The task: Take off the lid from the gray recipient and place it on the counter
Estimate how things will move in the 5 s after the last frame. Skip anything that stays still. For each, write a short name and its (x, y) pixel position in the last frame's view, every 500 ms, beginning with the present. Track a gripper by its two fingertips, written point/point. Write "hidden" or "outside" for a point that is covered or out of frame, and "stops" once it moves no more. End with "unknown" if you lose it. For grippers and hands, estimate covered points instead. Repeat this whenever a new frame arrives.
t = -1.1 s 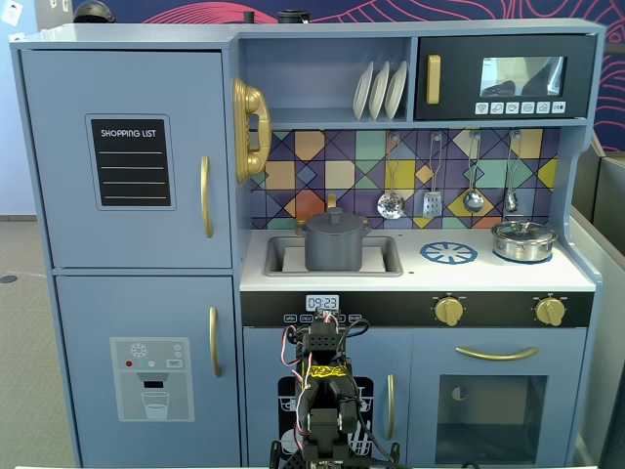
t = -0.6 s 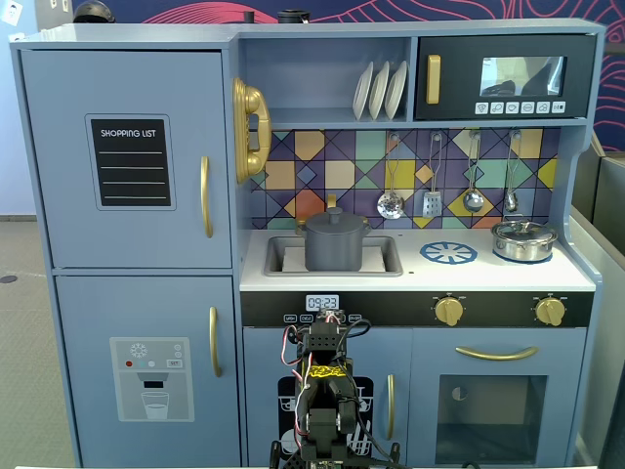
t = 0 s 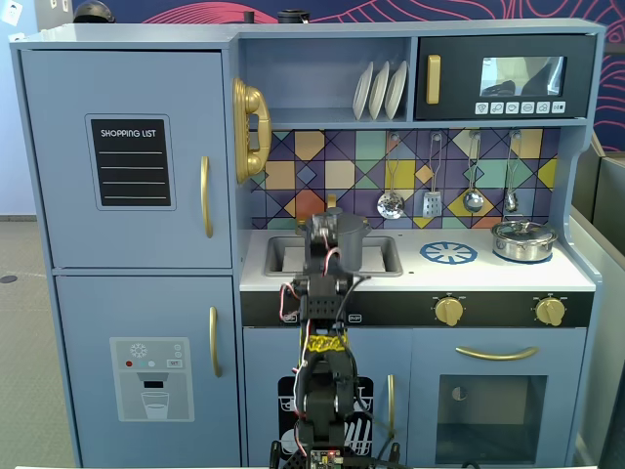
gray pot lid: (334, 221) (334, 221) (334, 221) (334, 219) (336, 210) (363, 214) (429, 238) (439, 255) (438, 263) stops
black robot gripper: (319, 249)/(327, 249) (324, 222)/(343, 220) (326, 216)/(347, 216) (328, 211)/(343, 211) (330, 202)/(342, 202) (358, 206)/(367, 206) (423, 229)/(431, 231) (435, 246)/(443, 249) (435, 254)/(444, 256) (436, 249)/(460, 255) (364, 255)/(377, 258)

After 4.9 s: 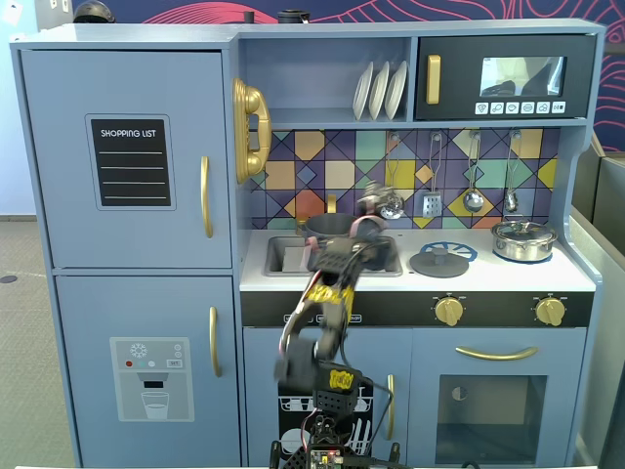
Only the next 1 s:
black robot gripper: (375, 240)/(390, 243) (321, 315)/(328, 315) (318, 331)/(324, 331)

